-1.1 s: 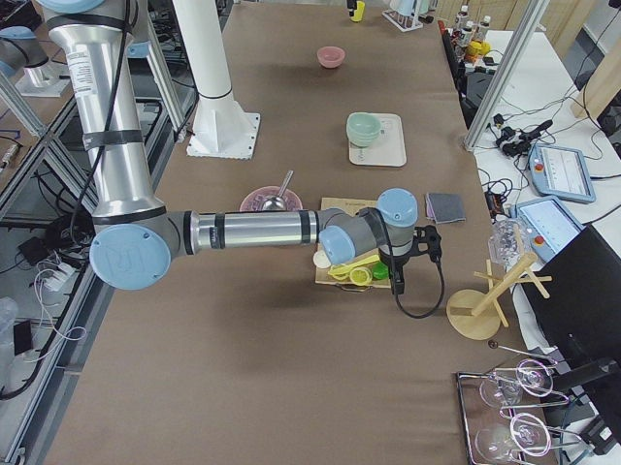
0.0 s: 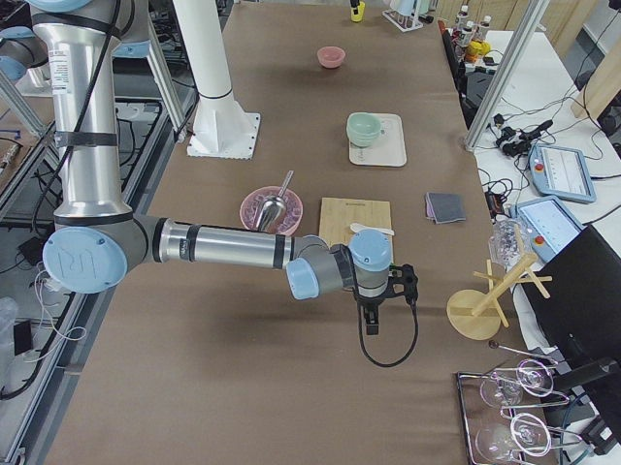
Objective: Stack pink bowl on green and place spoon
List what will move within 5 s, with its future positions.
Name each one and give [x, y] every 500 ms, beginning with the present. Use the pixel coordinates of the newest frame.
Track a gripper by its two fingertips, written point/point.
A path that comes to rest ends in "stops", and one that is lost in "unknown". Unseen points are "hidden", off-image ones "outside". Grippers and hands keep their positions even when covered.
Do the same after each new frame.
small pink bowl: [331, 57] [331, 57] [331, 57] [331, 57] [331, 57] [331, 57] [337, 60] [349, 66] [360, 77] [369, 93] [370, 106]
left gripper: [355, 15]/[355, 13] [353, 17]/[353, 15] [348, 19]/[348, 17] [347, 25]/[347, 23] [346, 33]/[346, 30] [339, 47]/[339, 43] [339, 56]/[339, 53] [350, 61]/[350, 58] [359, 71]/[359, 68] [367, 86]/[367, 83] [368, 98]/[368, 95]
right gripper: [373, 335]/[373, 329] [376, 328]/[376, 322] [372, 313]/[372, 307] [370, 286]/[370, 280] [369, 256]/[369, 251] [369, 237]/[369, 232] [371, 229]/[371, 223] [374, 229]/[374, 223] [376, 232]/[377, 226] [378, 237]/[379, 231] [383, 226]/[384, 221]

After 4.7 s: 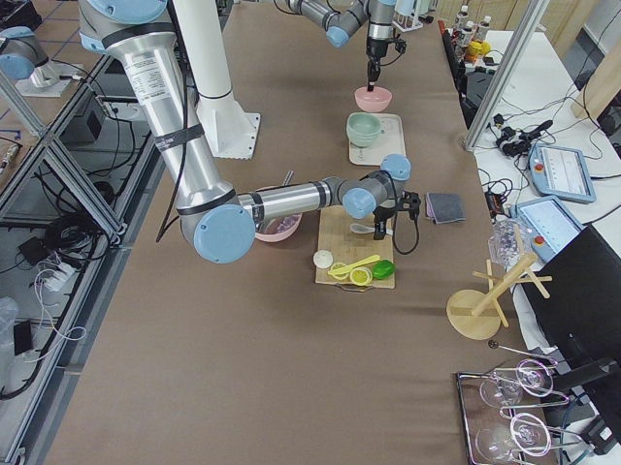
small pink bowl: [373, 99] [368, 111] [364, 122] stops
white spoon: [370, 230] [377, 211] [383, 191] [378, 157] [373, 122] hidden hidden hidden hidden [371, 126] [371, 126]
left gripper: [370, 92]/[370, 89] [368, 102]/[368, 98] [366, 109]/[366, 105] [367, 81]/[367, 77] [367, 54]/[367, 50] [369, 39]/[369, 36] [370, 34]/[370, 31] [366, 26]/[366, 23] [358, 16]/[358, 14] [350, 7]/[350, 5] [349, 5]/[349, 3]
right gripper: [378, 239]/[379, 232] [386, 218]/[387, 213] [393, 196]/[394, 193] [386, 161]/[387, 158] [379, 126]/[380, 123] [377, 127]/[379, 124] [379, 154]/[381, 151] [381, 201]/[385, 198] [384, 259]/[389, 255] [387, 317]/[393, 313] [387, 324]/[393, 321]

